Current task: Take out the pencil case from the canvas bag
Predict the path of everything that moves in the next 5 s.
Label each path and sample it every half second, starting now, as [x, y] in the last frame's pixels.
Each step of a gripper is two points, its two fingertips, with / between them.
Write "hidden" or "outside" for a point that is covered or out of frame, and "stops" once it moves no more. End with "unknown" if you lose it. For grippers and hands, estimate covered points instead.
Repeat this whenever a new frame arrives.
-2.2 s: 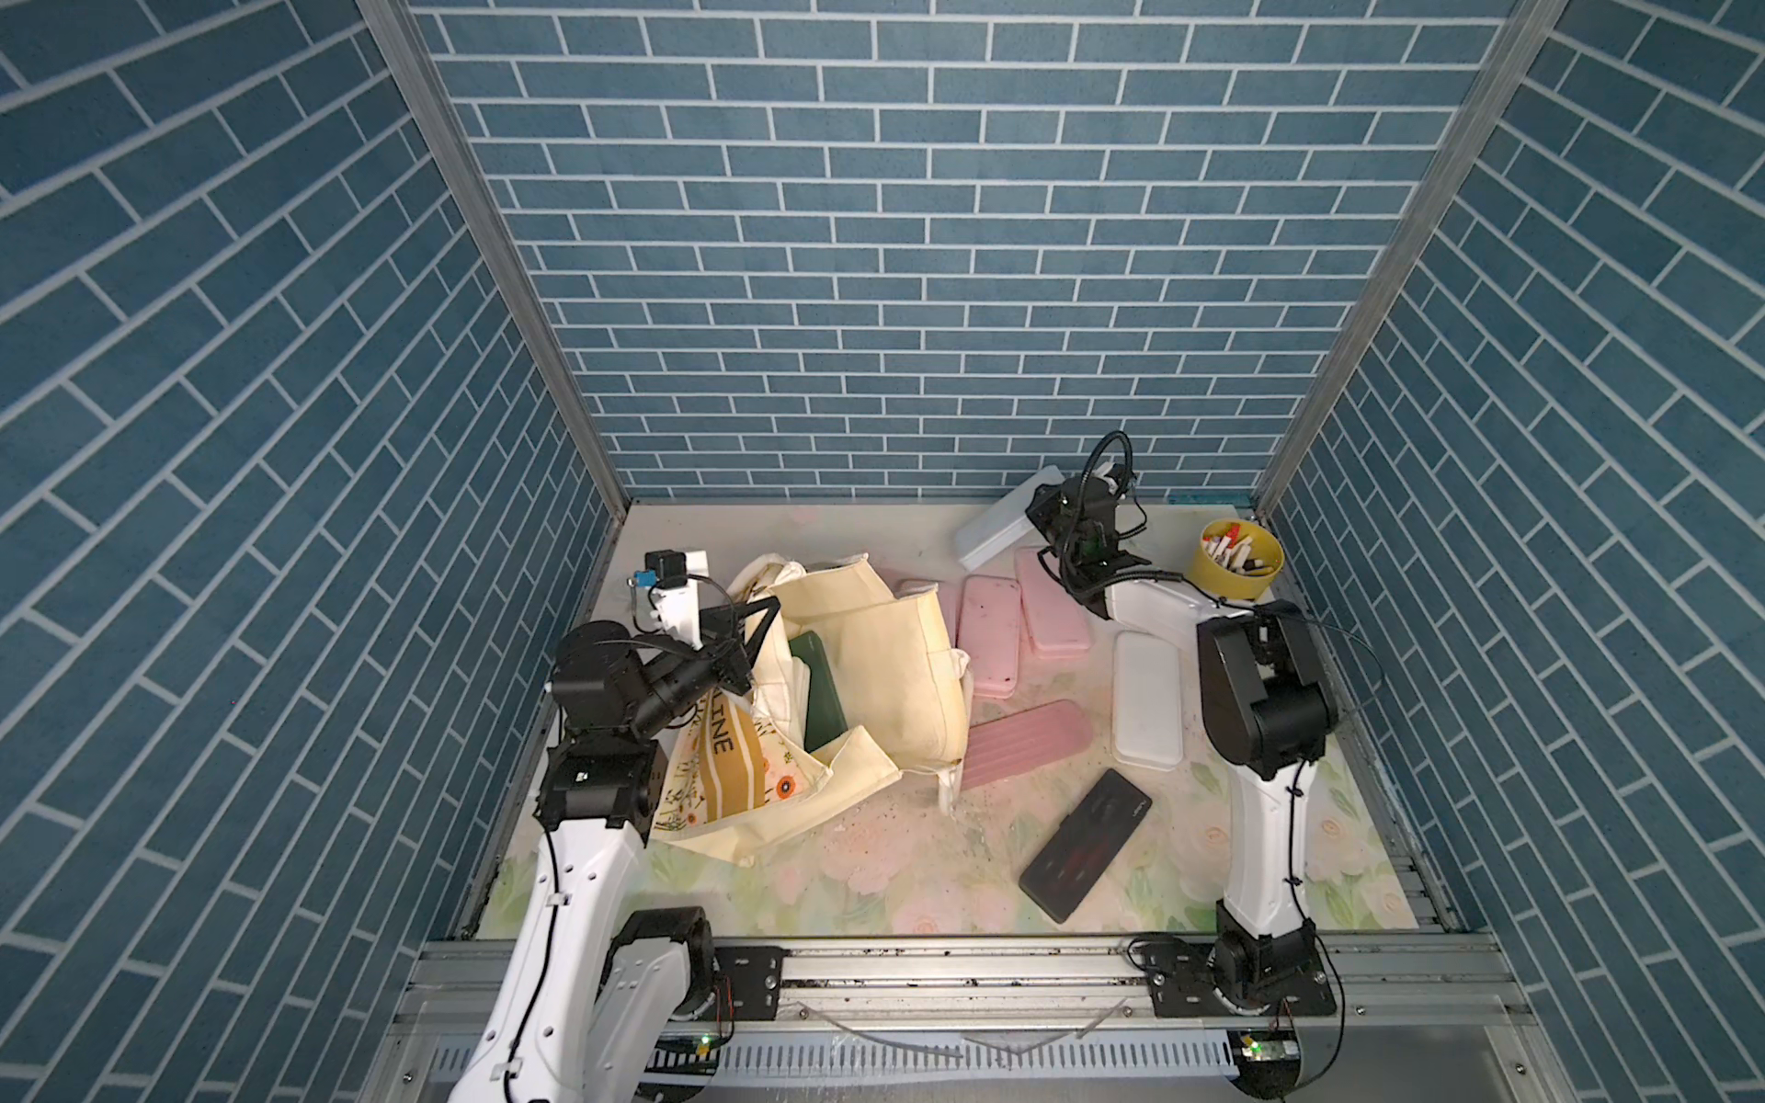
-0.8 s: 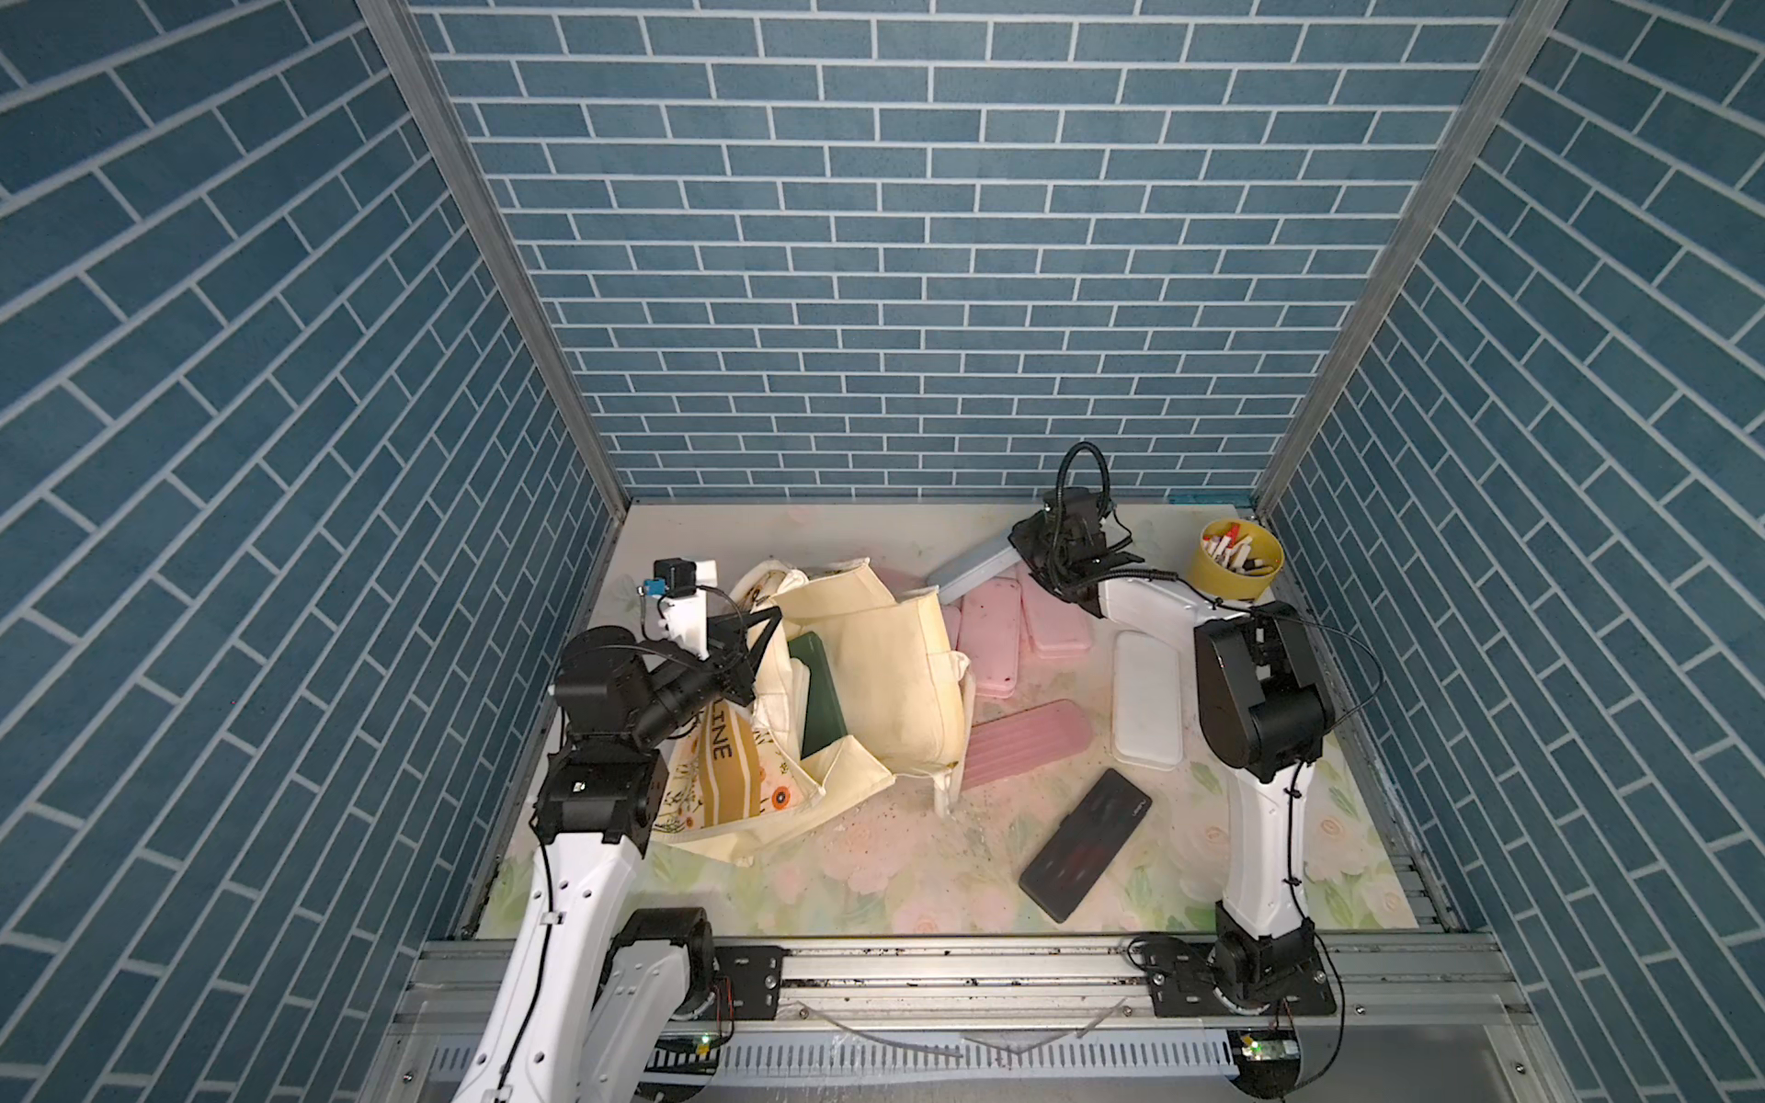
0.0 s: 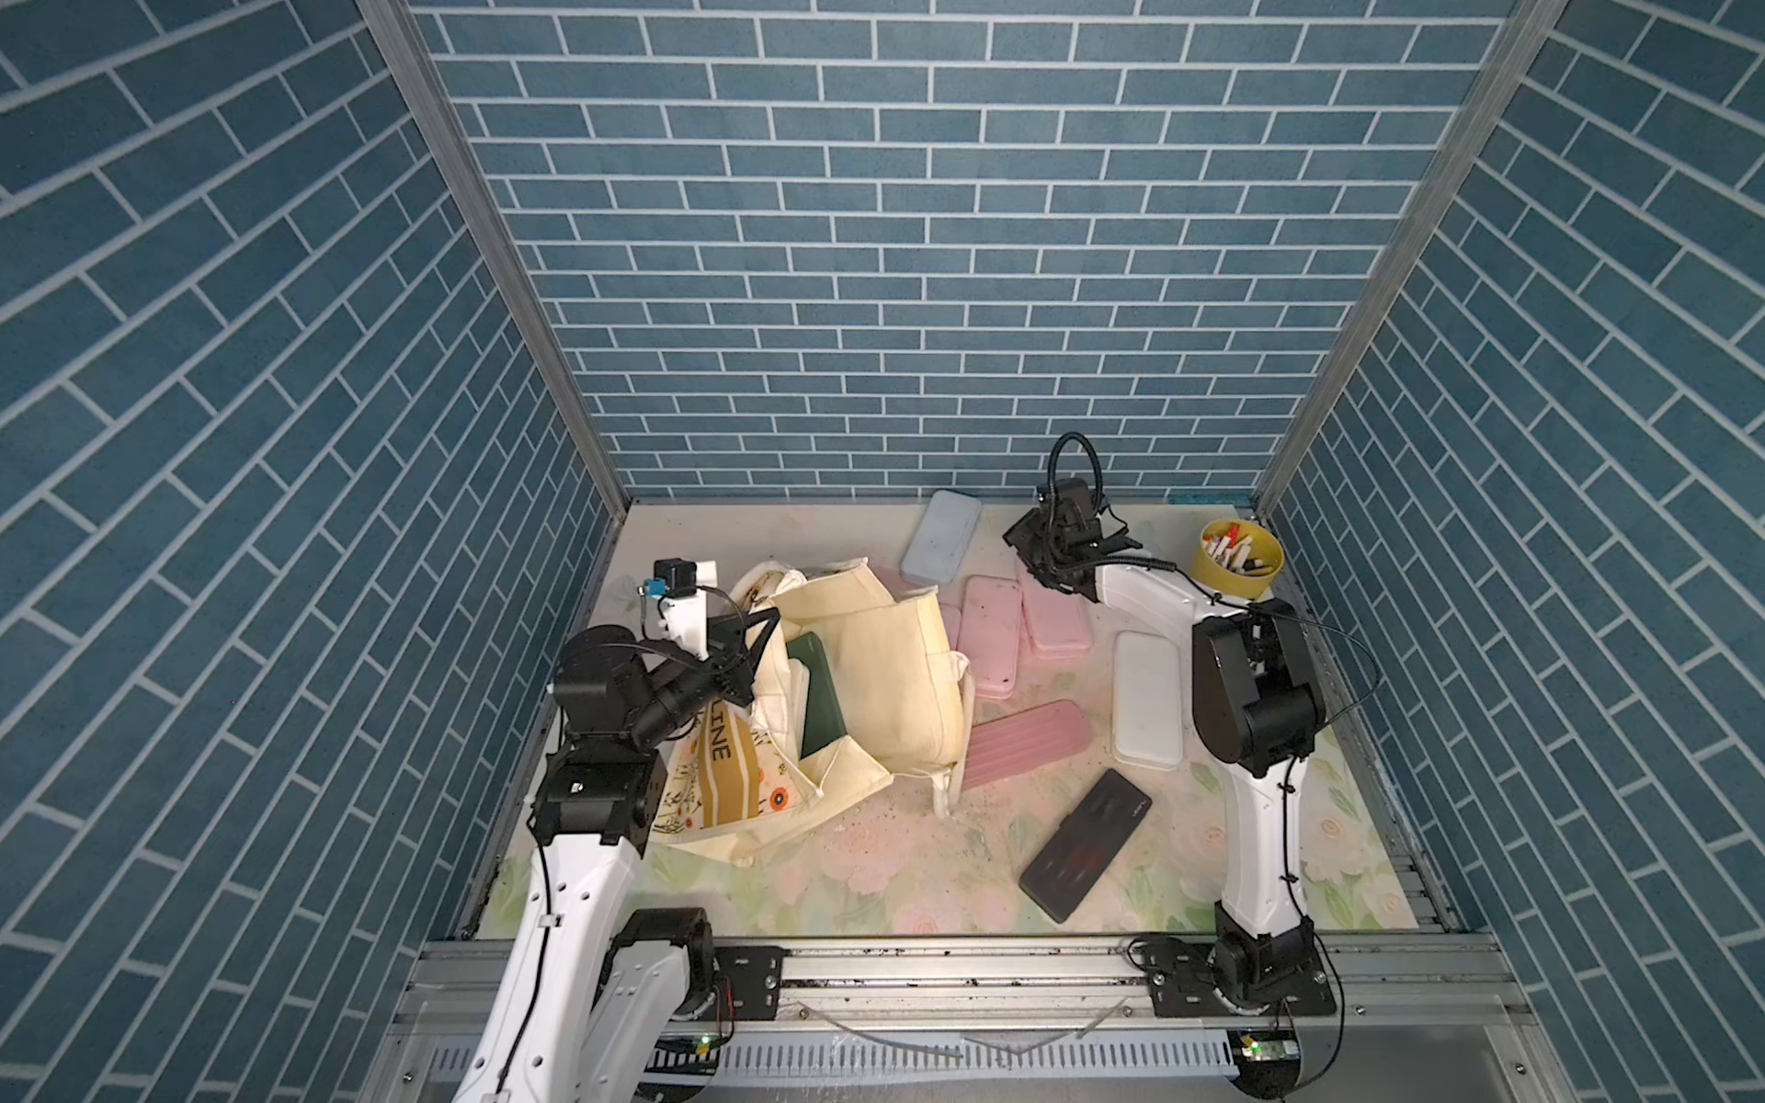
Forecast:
cream canvas bag: [819, 706] [819, 706] [819, 706] [820, 710] [821, 719] [822, 728] [838, 732] [839, 729] [849, 736] [863, 748] [866, 745]
dark green pencil case: [816, 695] [816, 695] [816, 695] [816, 695] hidden hidden [849, 711] [849, 711] [858, 720] [865, 727] [873, 721]
robot's left gripper: [776, 612]/[778, 612] [777, 610]/[779, 611] [778, 609]/[779, 610] [779, 610]/[780, 610] [783, 609]/[785, 609] [796, 612]/[798, 613] [804, 655]/[805, 656] [806, 671]/[808, 673] [804, 658]/[805, 660] stops
robot's right gripper: [1009, 529]/[1029, 554] [994, 493]/[1022, 512] [885, 565]/[907, 553] [852, 660]/[868, 638] [867, 674]/[888, 664] [798, 759]/[817, 745] [870, 727]/[899, 713] [861, 708]/[894, 704] [774, 725]/[804, 718] [757, 733]/[794, 722] [808, 701]/[845, 699]

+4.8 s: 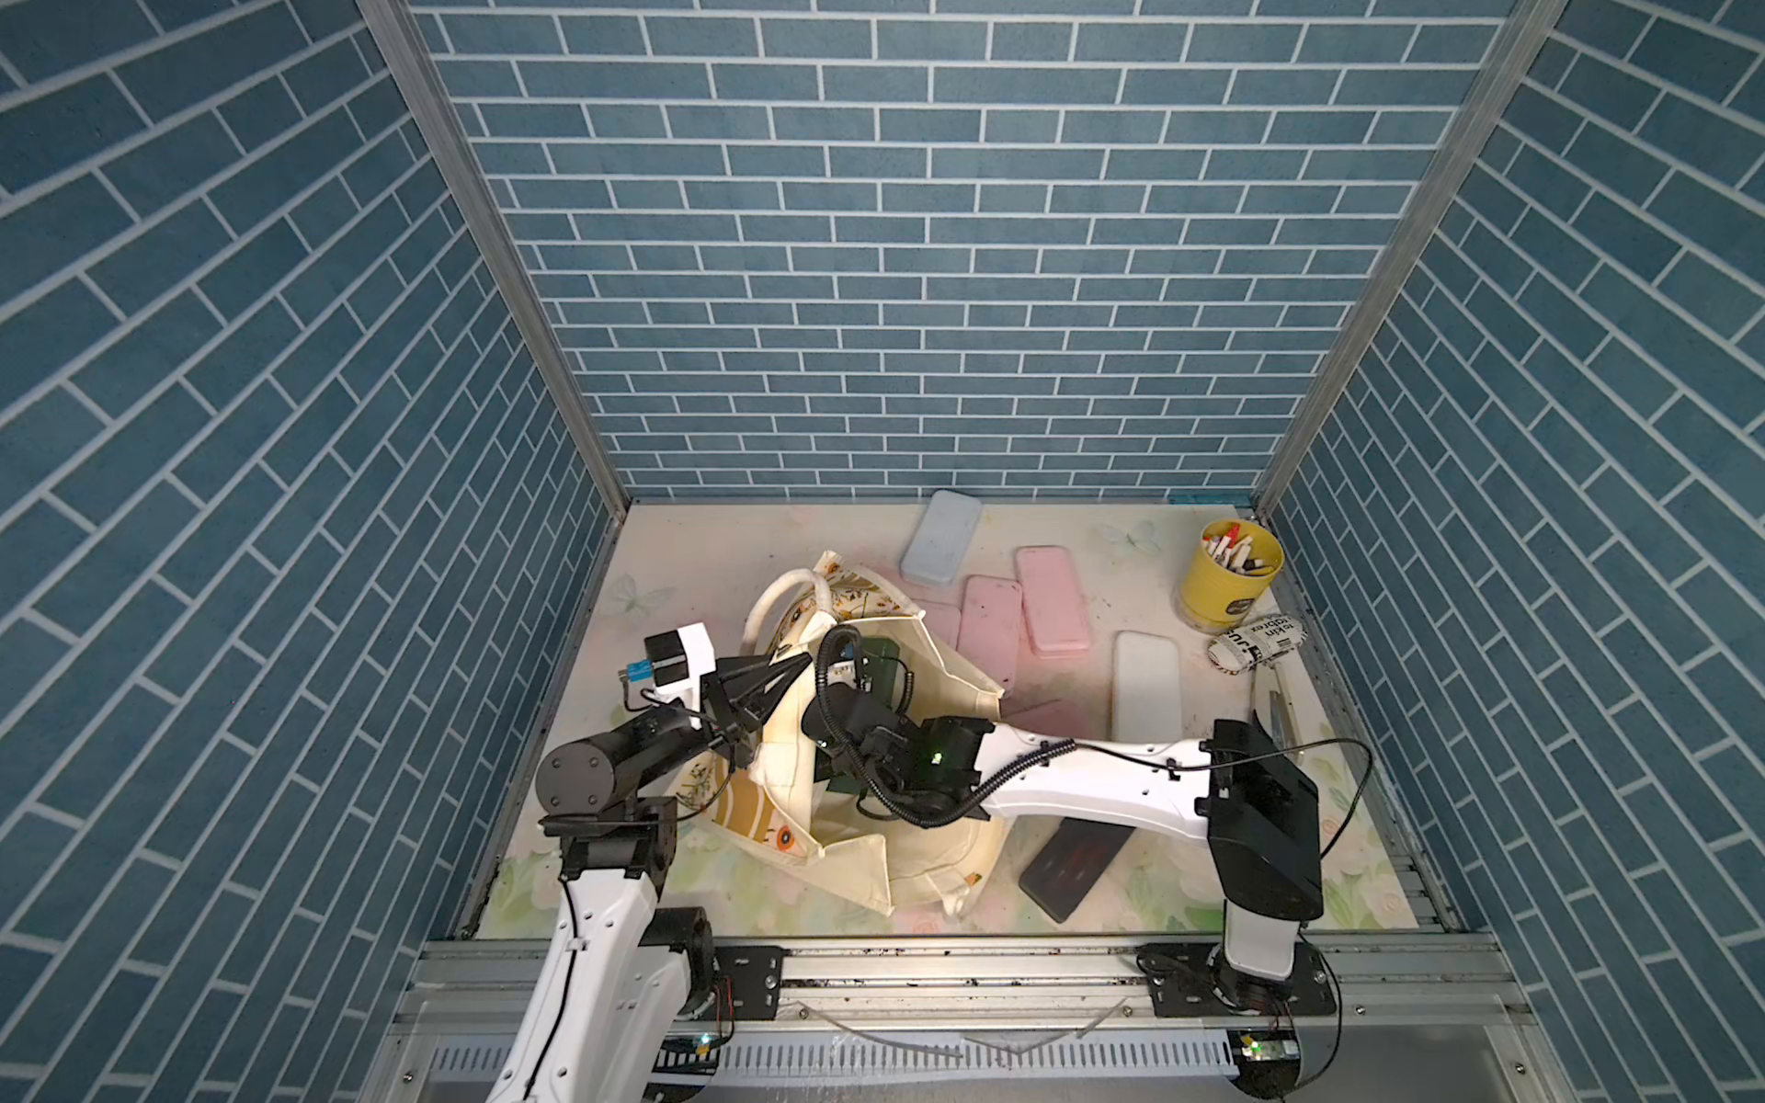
cream canvas bag: [858, 742] [878, 749] [884, 750] [888, 756] [899, 769] [899, 772] [896, 769] [880, 742] [874, 722] stops
dark green pencil case: [863, 717] [888, 726] [893, 730] [899, 733] [913, 747] [918, 753] [918, 747] [891, 731] [880, 714] stops
robot's right gripper: [791, 722]/[829, 715] [810, 685]/[846, 690] [799, 682]/[830, 695] [802, 681]/[830, 693] [833, 694]/[865, 706] [844, 695]/[877, 709] [849, 695]/[885, 704] [849, 699]/[886, 706] [855, 696]/[893, 704] [858, 696]/[896, 706] [867, 686]/[901, 701]

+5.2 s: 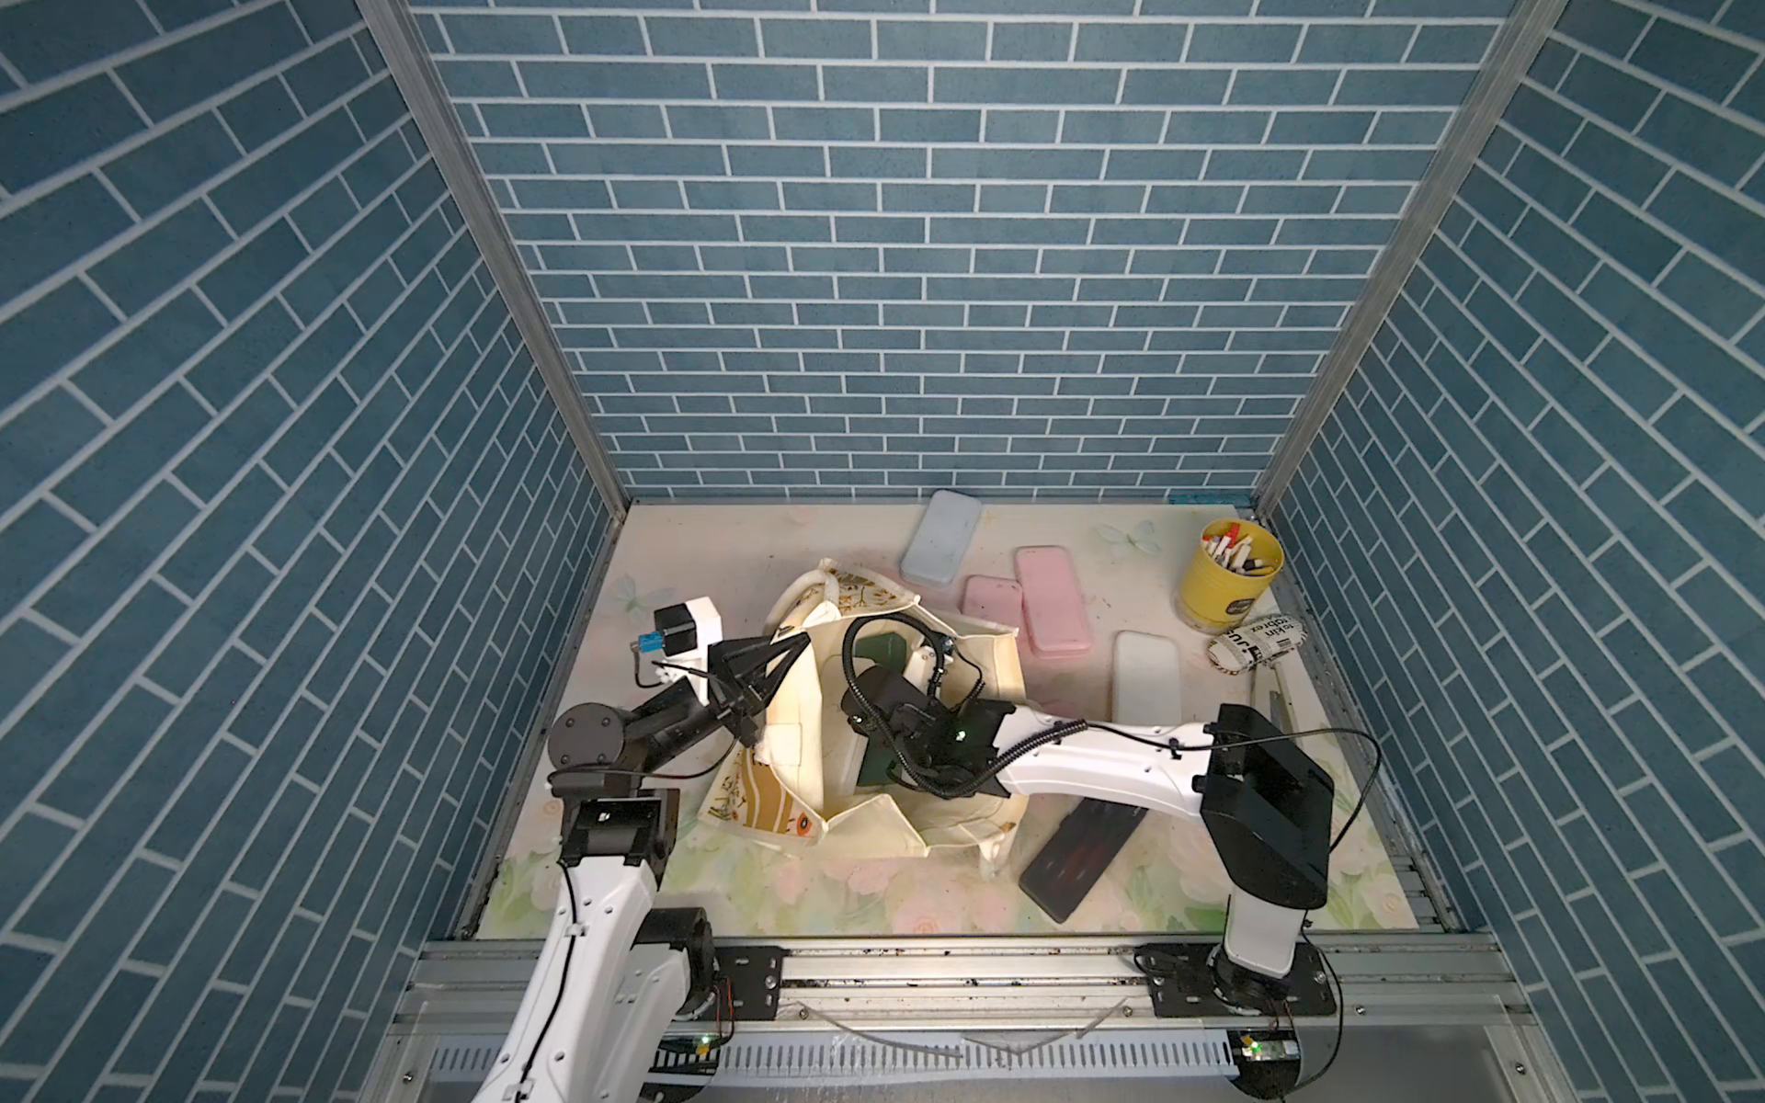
cream canvas bag: [872, 720] [852, 750] [874, 747] [871, 738] [868, 733] [866, 731] [869, 728] [882, 728] [877, 711] [864, 692] [852, 684]
dark green pencil case: [880, 711] [860, 739] [885, 731] [882, 725] [882, 722] [877, 717] [877, 717] [896, 714] [902, 711] hidden [825, 689]
white pencil case: hidden hidden hidden hidden hidden hidden hidden [852, 725] [857, 709] [891, 680] [968, 648]
robot's left gripper: [806, 634]/[807, 636] [815, 657]/[816, 659] [817, 670]/[818, 673] [819, 662]/[819, 664] [819, 659]/[820, 661] [819, 652]/[820, 655] [819, 655]/[820, 657] [811, 660]/[812, 662] [802, 643]/[804, 645] [793, 634]/[795, 636] [787, 630]/[788, 631]
robot's right gripper: [861, 687]/[895, 702] [823, 704]/[863, 708] [860, 689]/[896, 702] [852, 688]/[883, 707] [845, 689]/[872, 711] [814, 690]/[835, 707] [821, 695]/[836, 704] [841, 679]/[856, 684] [848, 671]/[865, 674] [865, 652]/[882, 651] [961, 625]/[978, 620]

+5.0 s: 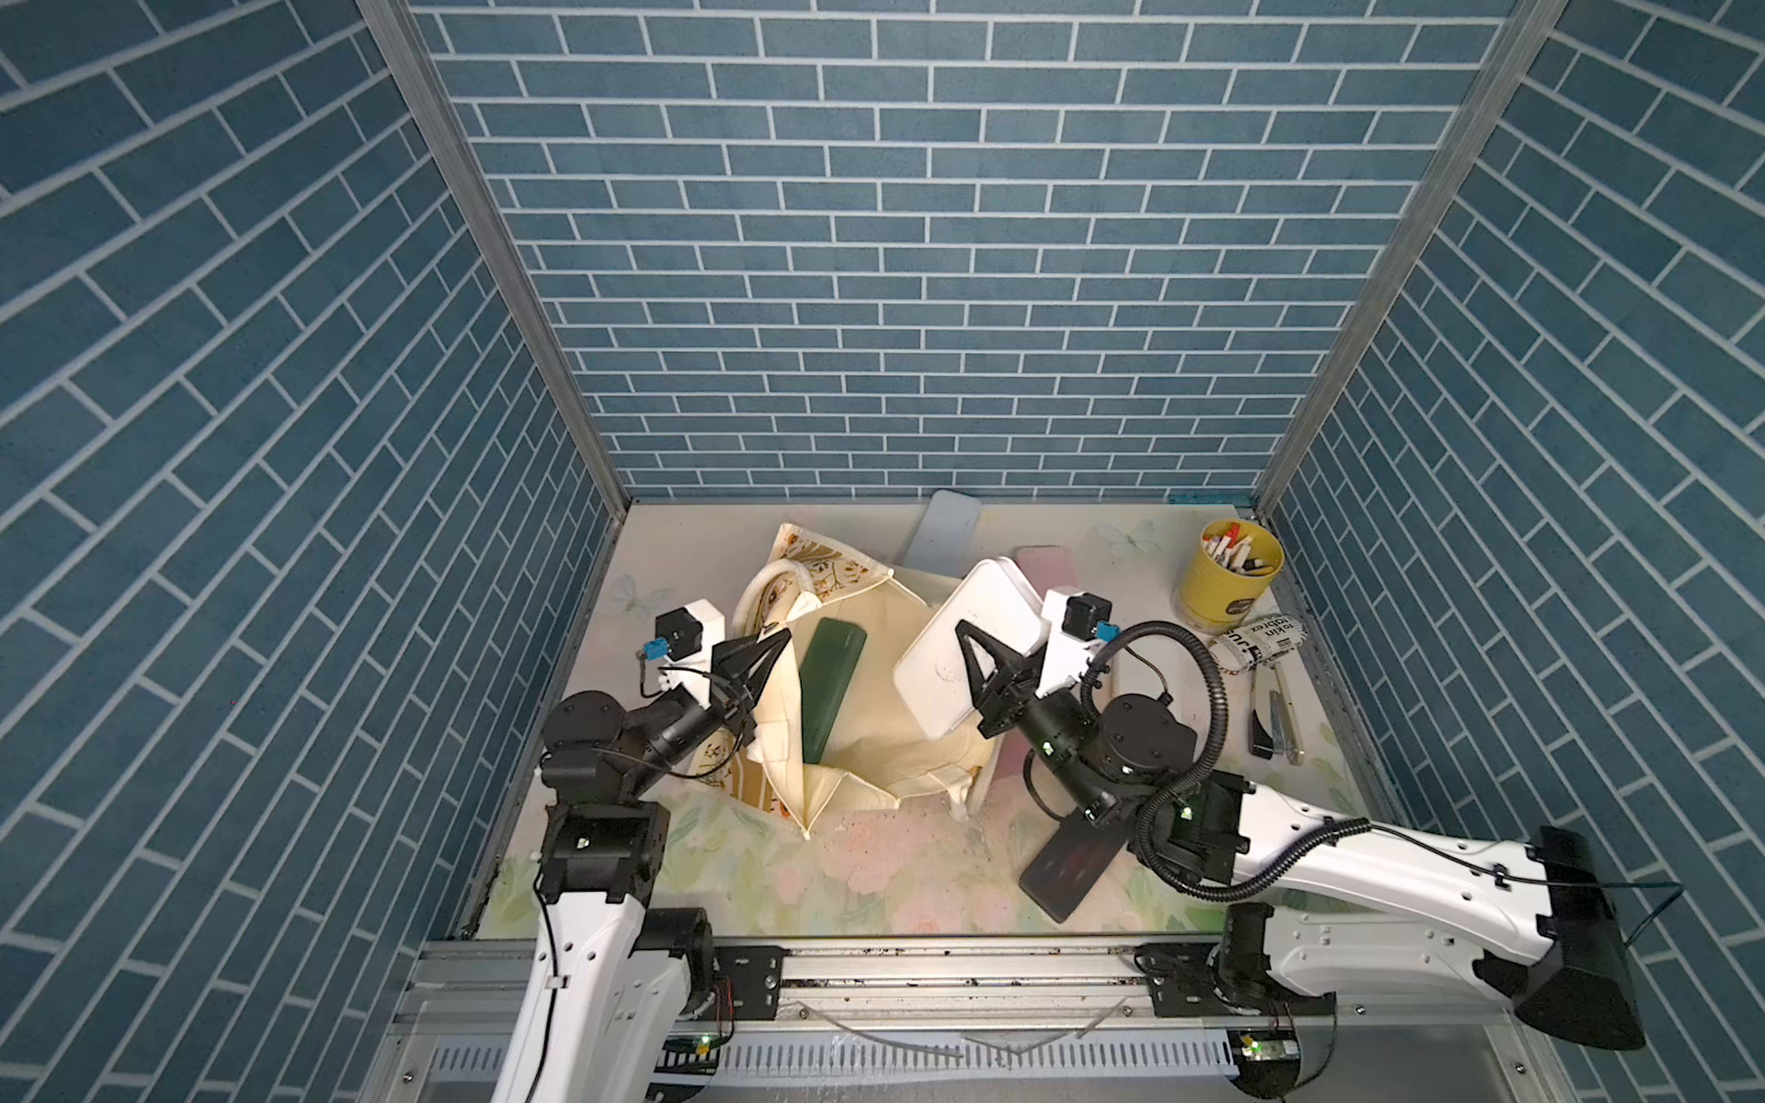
cream canvas bag: [852, 684] [858, 684] [860, 684] [855, 683] [843, 677] [826, 668] [816, 662] [813, 660] [817, 661] [822, 669] [828, 688]
dark green pencil case: [825, 689] [822, 695] [822, 695] [820, 694] [810, 690] [794, 686] [784, 684] [781, 684] [782, 684] [786, 688] [792, 699]
white pencil case: [968, 648] [1117, 612] [1222, 618] [1210, 651] [1095, 697] [987, 768] [918, 800] [902, 793] [904, 802] stops
robot's left gripper: [787, 630]/[788, 631] [784, 628]/[785, 629] [784, 628]/[785, 629] [783, 626]/[785, 627] [769, 620]/[771, 621] [749, 614]/[751, 615] [745, 612]/[747, 613] [747, 611]/[750, 612] [748, 612]/[750, 612] [752, 612]/[753, 613] [764, 618]/[766, 619]
robot's right gripper: [961, 625]/[978, 620] [1114, 589]/[1134, 592] [1195, 612]/[1218, 619] [1205, 621]/[1228, 629] [1072, 658]/[1088, 660] [970, 740]/[983, 744] [893, 761]/[905, 767] [904, 748]/[928, 755] [944, 717]/[970, 722] [1001, 665]/[1028, 670] [879, 600]/[908, 596]

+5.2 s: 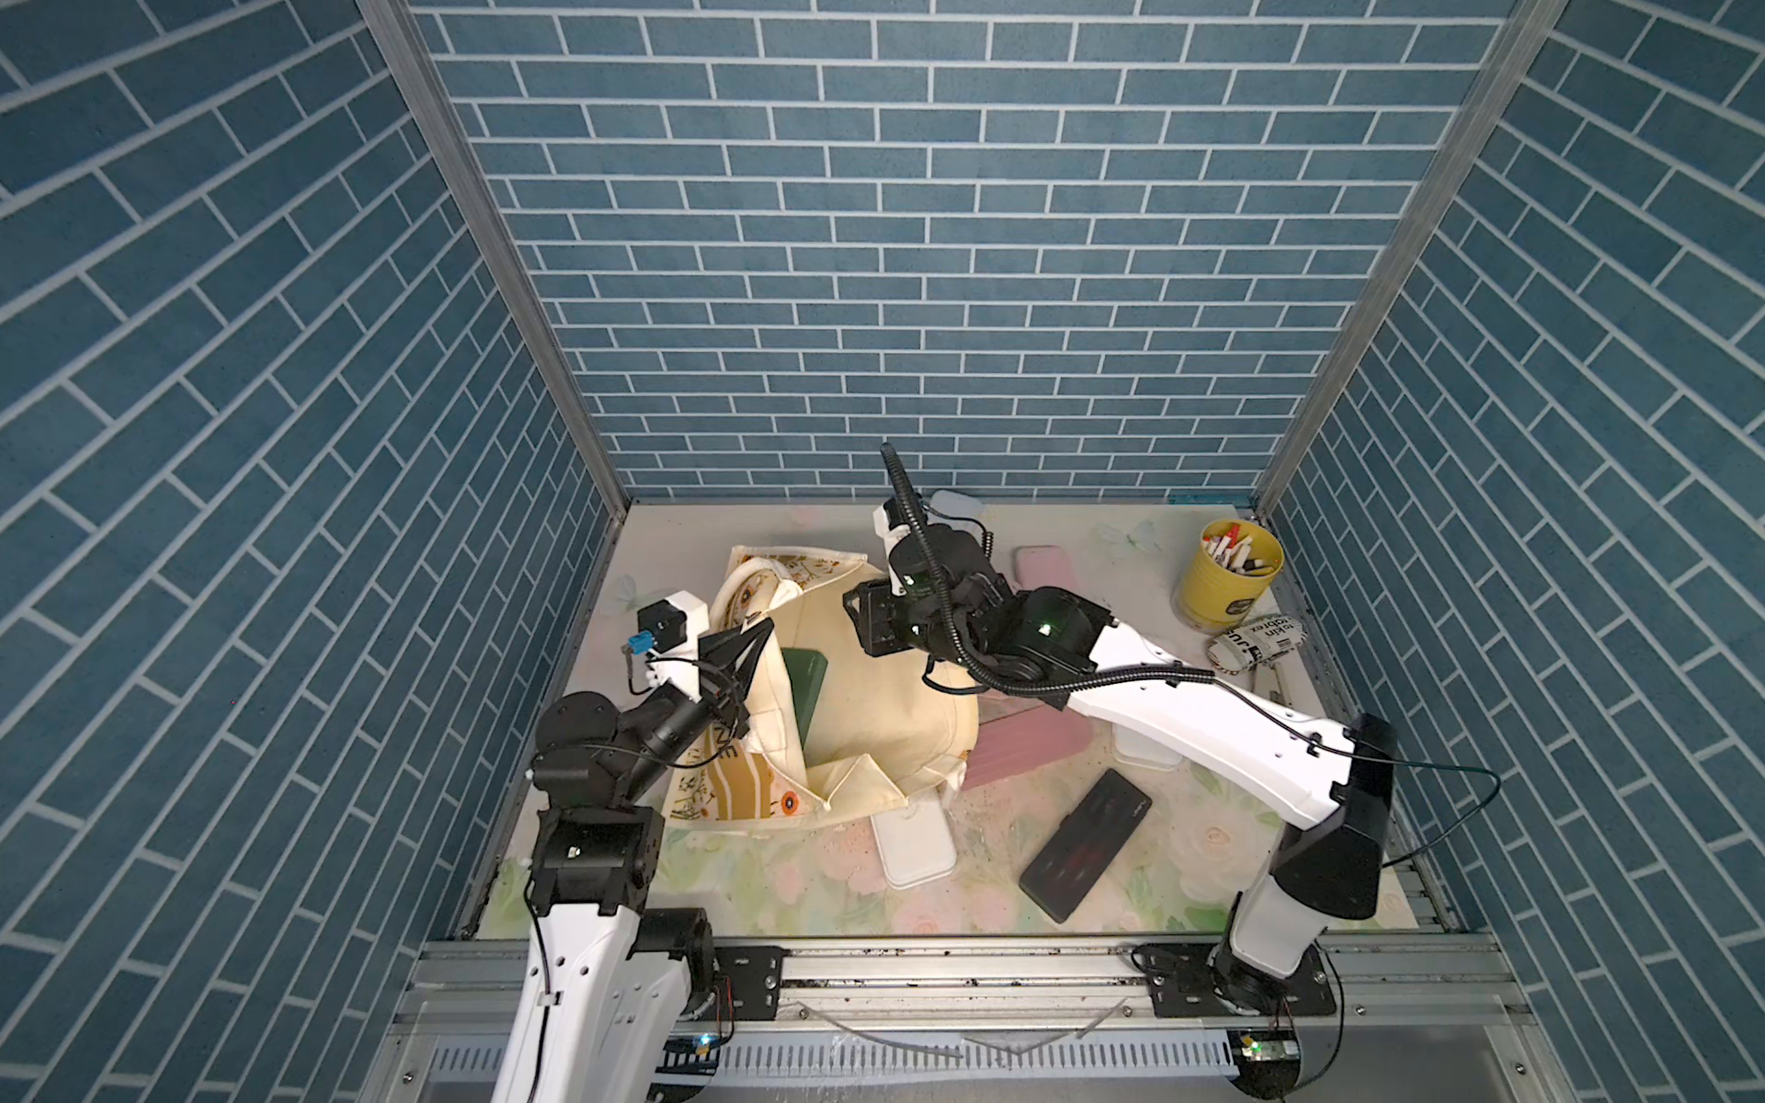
cream canvas bag: [830, 695] [823, 705] [816, 714] [822, 709] [829, 709] [836, 709] [840, 707] [837, 698] [841, 683] [850, 663] [858, 668]
robot's left gripper: [770, 620]/[771, 621] [783, 635]/[784, 636] [788, 637]/[790, 638] [794, 616]/[795, 618] [810, 614]/[811, 616] [808, 610]/[809, 611] [812, 617]/[813, 618] stops
robot's right gripper: [845, 599]/[874, 594] [856, 619]/[882, 618] [864, 637]/[891, 637] [853, 685]/[882, 681] [830, 699]/[864, 689] [832, 695]/[868, 682] [784, 700]/[817, 679] [797, 686]/[827, 678] [786, 675]/[817, 672] [787, 708]/[821, 703] [818, 710]/[851, 708]

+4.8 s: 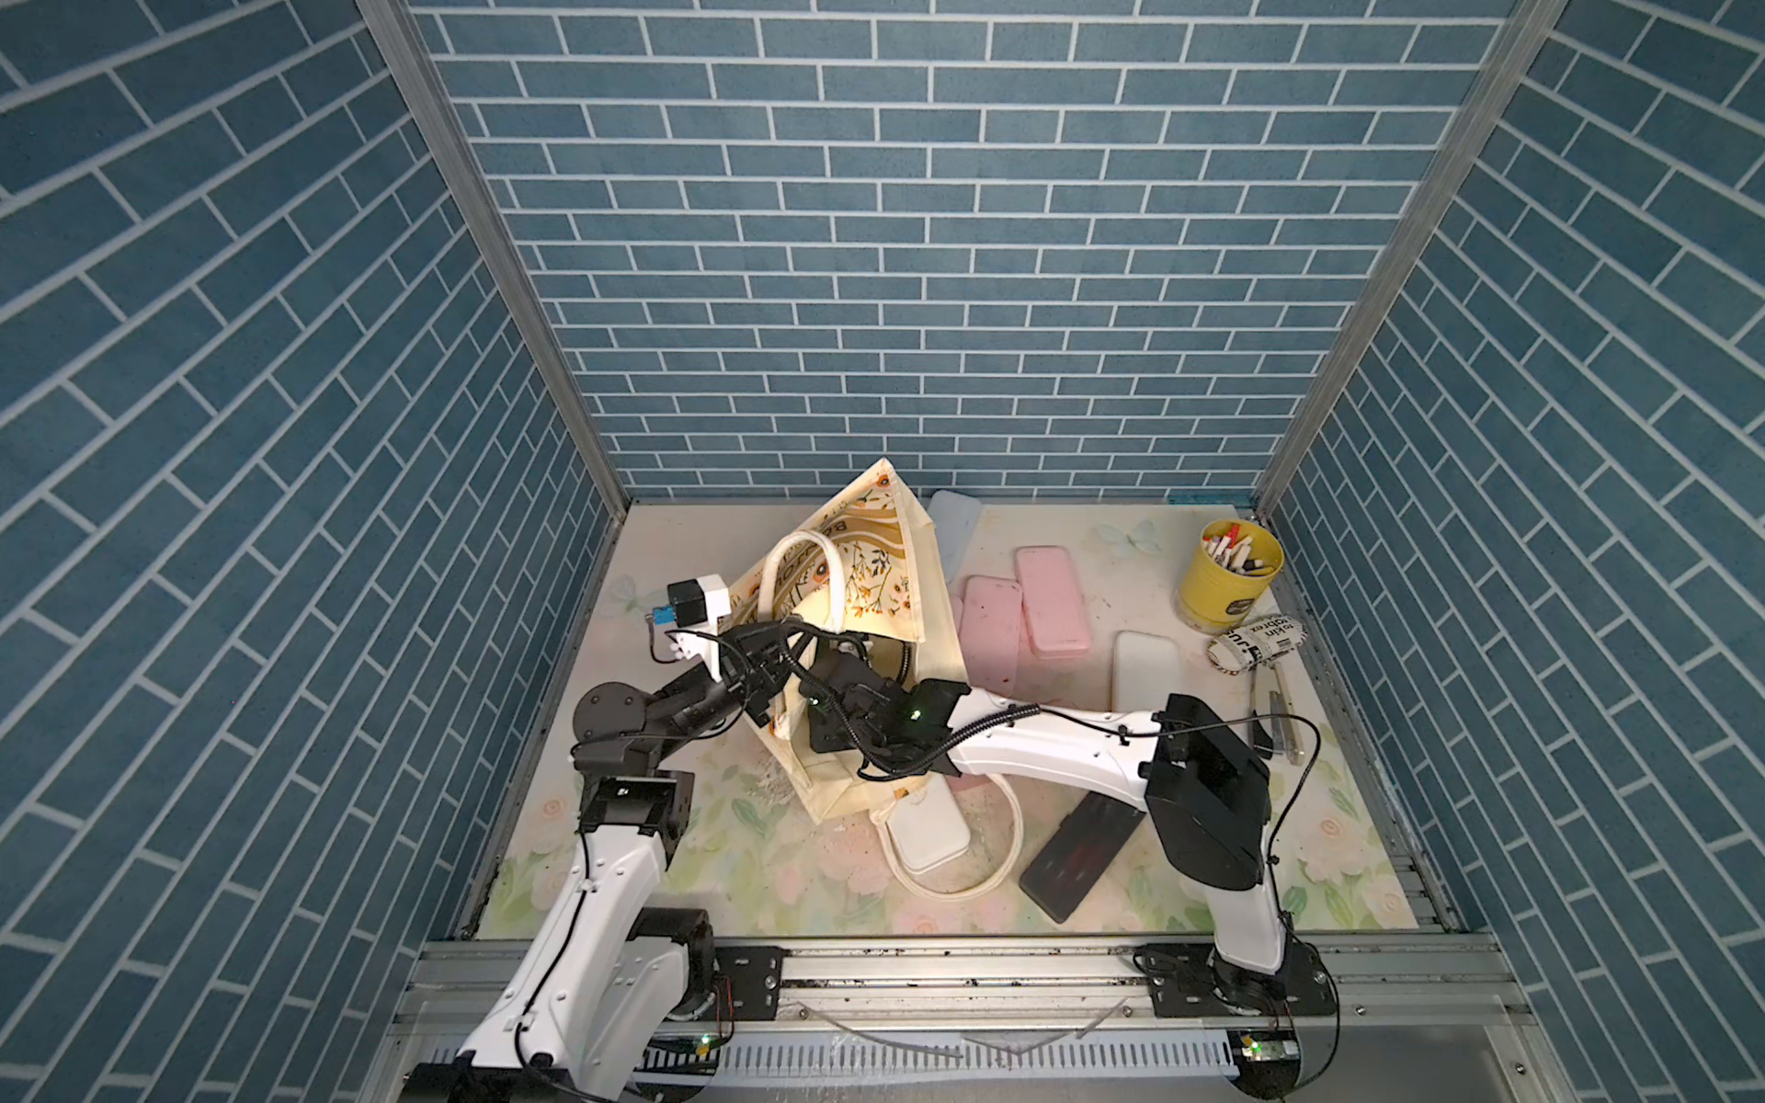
cream canvas bag: [855, 651] [863, 695] [885, 733] [871, 712] [864, 714] [864, 707] [872, 703] [880, 702] [888, 707] [884, 704] [872, 695]
dark green pencil case: hidden [866, 725] [888, 764] [881, 746] stops
robot's left gripper: [818, 620]/[818, 622] [825, 648]/[826, 650] [826, 650]/[827, 652] [824, 628]/[825, 630] [832, 634]/[833, 636] [834, 636]/[835, 638] [834, 639]/[834, 641] [835, 639]/[836, 641] [839, 638]/[840, 639] [850, 643]/[851, 645] [852, 645]/[852, 647]
robot's right gripper: [811, 710]/[843, 707] [833, 710]/[864, 711] [845, 712]/[878, 712] [861, 749]/[896, 721] [889, 767]/[913, 722] [885, 768]/[906, 723] [886, 738]/[922, 705] [885, 705]/[934, 703] [893, 719]/[939, 733] [884, 733]/[922, 754] [860, 731]/[883, 748]

